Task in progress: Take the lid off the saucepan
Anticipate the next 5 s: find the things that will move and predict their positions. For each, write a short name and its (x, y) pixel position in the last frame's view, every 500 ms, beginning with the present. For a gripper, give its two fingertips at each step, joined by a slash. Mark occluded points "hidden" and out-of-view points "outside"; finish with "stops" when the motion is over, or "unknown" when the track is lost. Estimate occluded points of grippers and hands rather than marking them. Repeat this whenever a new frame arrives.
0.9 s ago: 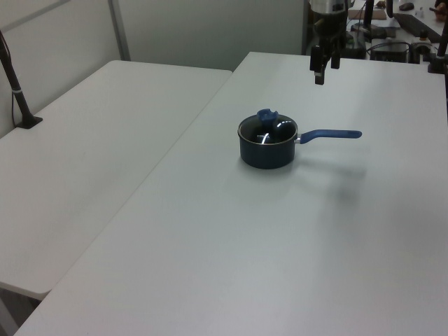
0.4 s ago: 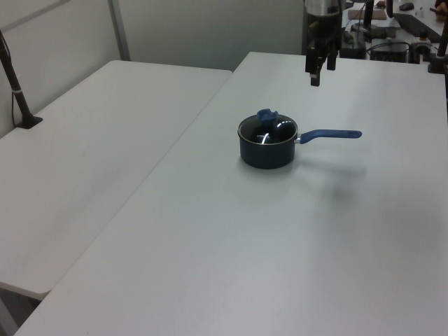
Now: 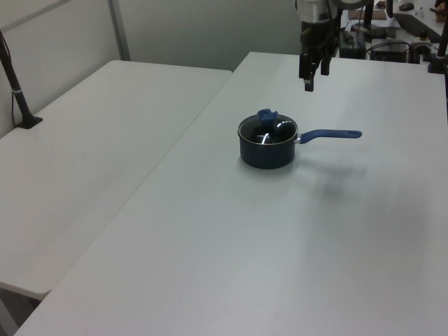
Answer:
glass lid with blue knob: (267, 128) (267, 128) (267, 128) (267, 128) (267, 128) (267, 127) (265, 122) (273, 102) (299, 98) (319, 106) (332, 117)
gripper: (324, 75)/(310, 90) (296, 90)/(281, 103) (281, 99)/(267, 112) (275, 106)/(261, 119) (273, 110)/(260, 122) (269, 116)/(260, 125) (267, 109)/(258, 118) (272, 92)/(264, 100) (302, 81)/(295, 88) (319, 97)/(313, 105) (332, 105)/(327, 114)

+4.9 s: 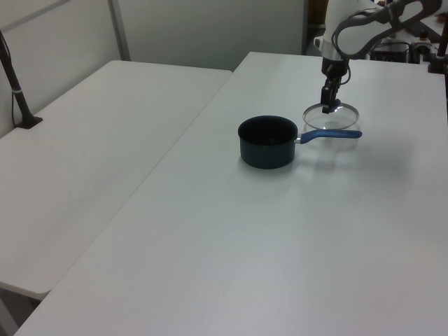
glass lid with blue knob: (331, 116) (340, 126) (343, 137) (342, 142) stops
gripper: (331, 105)/(326, 114) (340, 115)/(337, 124) (340, 128)/(338, 137) (339, 132)/(338, 141) (343, 130)/(342, 139) (344, 129)/(343, 141) (345, 100)/(342, 113) (340, 64)/(335, 76) (338, 59)/(329, 71) (342, 54)/(332, 66) (342, 53)/(332, 64)

